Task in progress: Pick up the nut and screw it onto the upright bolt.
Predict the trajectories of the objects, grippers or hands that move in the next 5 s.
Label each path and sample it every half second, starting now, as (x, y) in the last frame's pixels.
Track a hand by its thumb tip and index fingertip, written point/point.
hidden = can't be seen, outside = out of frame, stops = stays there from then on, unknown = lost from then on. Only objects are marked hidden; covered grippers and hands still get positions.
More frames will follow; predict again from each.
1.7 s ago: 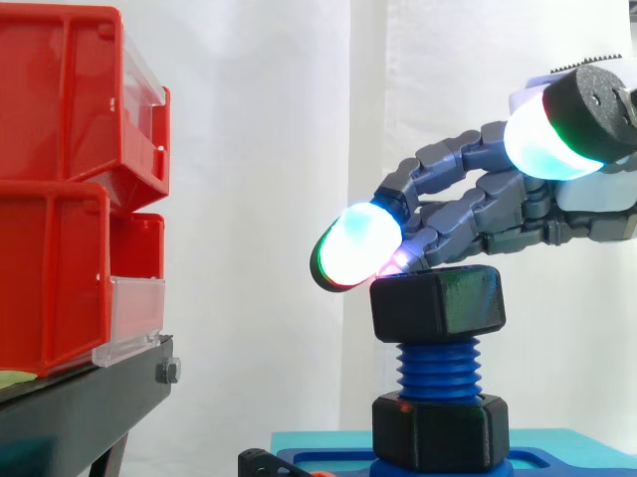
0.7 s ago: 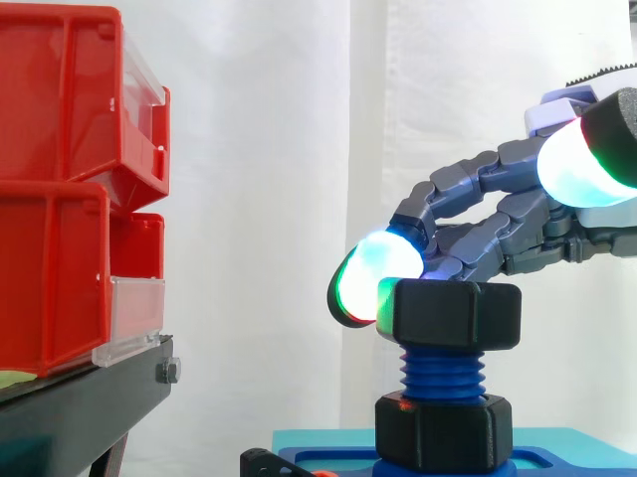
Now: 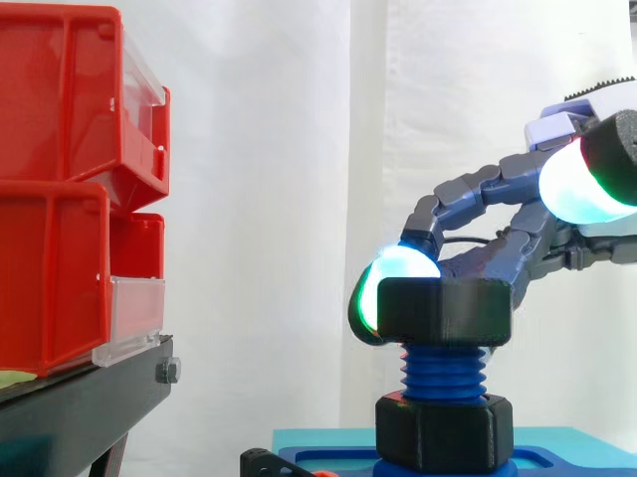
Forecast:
five-fingered robot hand: (543, 193)/(375, 338) (543, 195)/(470, 337) (533, 157)/(469, 303) (515, 92)/(405, 247) (497, 72)/(349, 220) (485, 116)/(317, 242) (496, 142)/(324, 268) (488, 147)/(322, 268) (484, 174)/(322, 300) (482, 191)/(332, 324) (481, 203)/(377, 335)

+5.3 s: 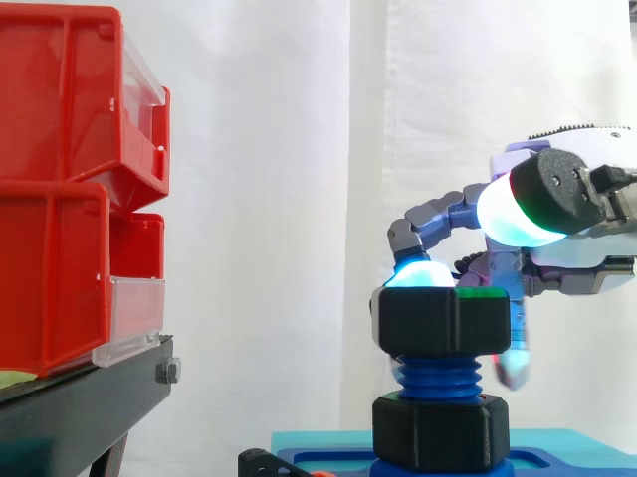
five-fingered robot hand: (481, 220)/(421, 343) (470, 195)/(391, 319) (456, 160)/(350, 281) (439, 125)/(291, 238) (439, 157)/(276, 272) (452, 181)/(283, 304) (458, 185)/(298, 316) (465, 190)/(313, 328) (450, 191)/(343, 345) (448, 193)/(405, 362) (445, 193)/(441, 353)

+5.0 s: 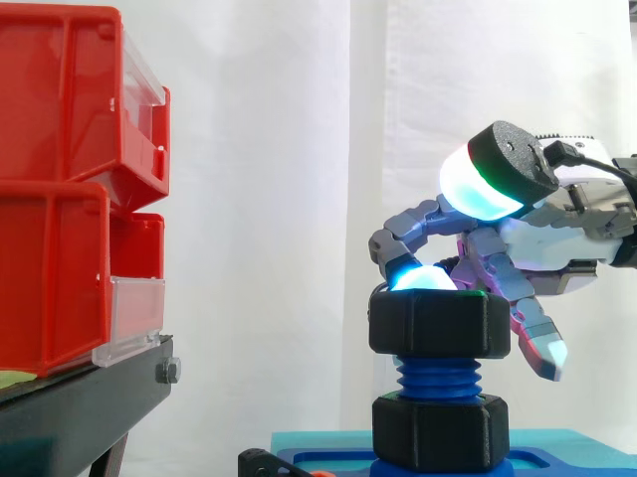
five-fingered robot hand: (445, 193)/(441, 353) (425, 145)/(313, 284) (451, 211)/(287, 272) (466, 184)/(293, 304) (474, 185)/(320, 339) (475, 187)/(343, 354) (467, 199)/(382, 359) (462, 210)/(421, 364) (449, 172)/(359, 321) (451, 155)/(325, 310) (466, 162)/(325, 327)

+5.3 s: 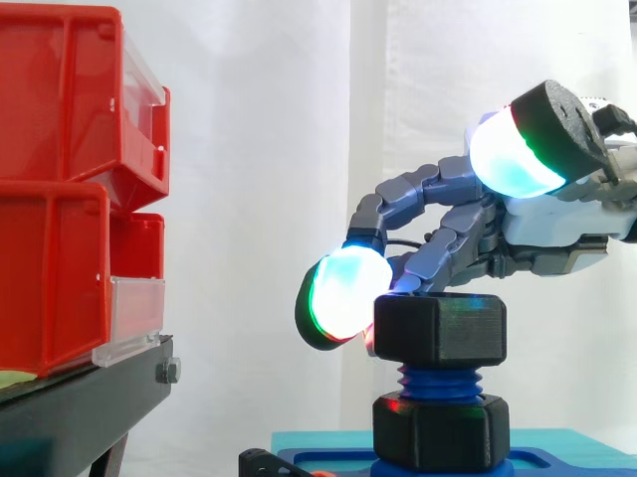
five-fingered robot hand: (475, 166)/(325, 338) (482, 187)/(363, 345) (490, 208)/(400, 353) (498, 230)/(438, 361) (485, 180)/(328, 315) (501, 169)/(314, 309) (507, 182)/(318, 322) (504, 187)/(332, 332) (499, 200)/(375, 347) (498, 221)/(437, 370) (489, 191)/(444, 324)

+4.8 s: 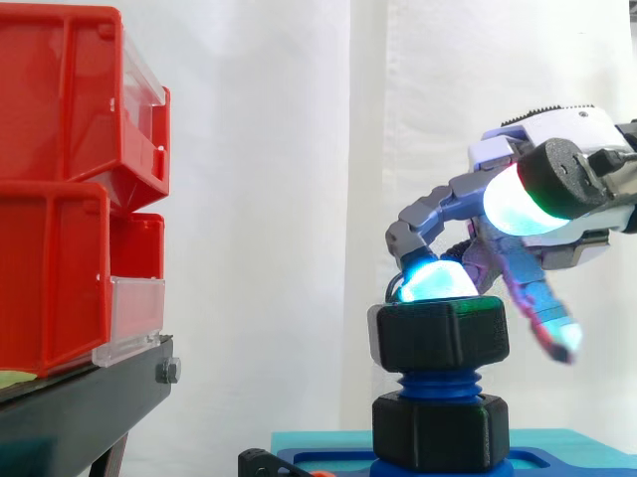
five-fingered robot hand: (488, 212)/(457, 340) (492, 159)/(426, 299) (457, 93)/(317, 235) (438, 133)/(279, 274) (460, 195)/(286, 336) (463, 202)/(293, 343) (465, 208)/(324, 353) (468, 220)/(371, 355) (478, 256)/(465, 353) (472, 151)/(456, 268) (463, 148)/(333, 283)

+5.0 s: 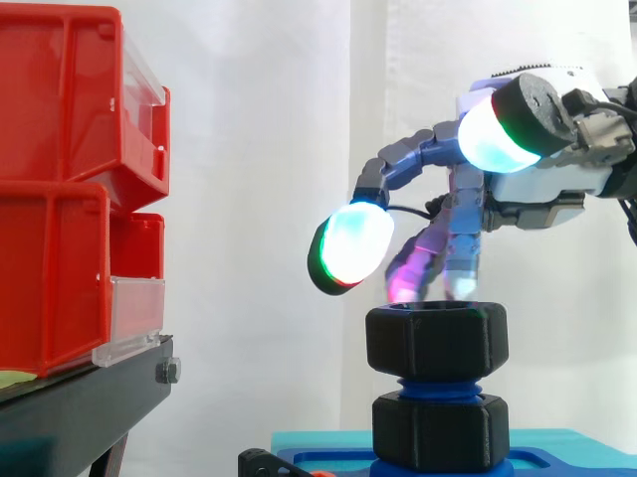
five-fingered robot hand: (463, 148)/(333, 283) (468, 166)/(325, 308) (483, 197)/(320, 313) (504, 238)/(315, 318) (516, 246)/(313, 322) (521, 245)/(323, 331) (526, 244)/(333, 340) (524, 245)/(357, 345) (521, 246)/(385, 349) (512, 227)/(427, 330) (513, 177)/(442, 291)

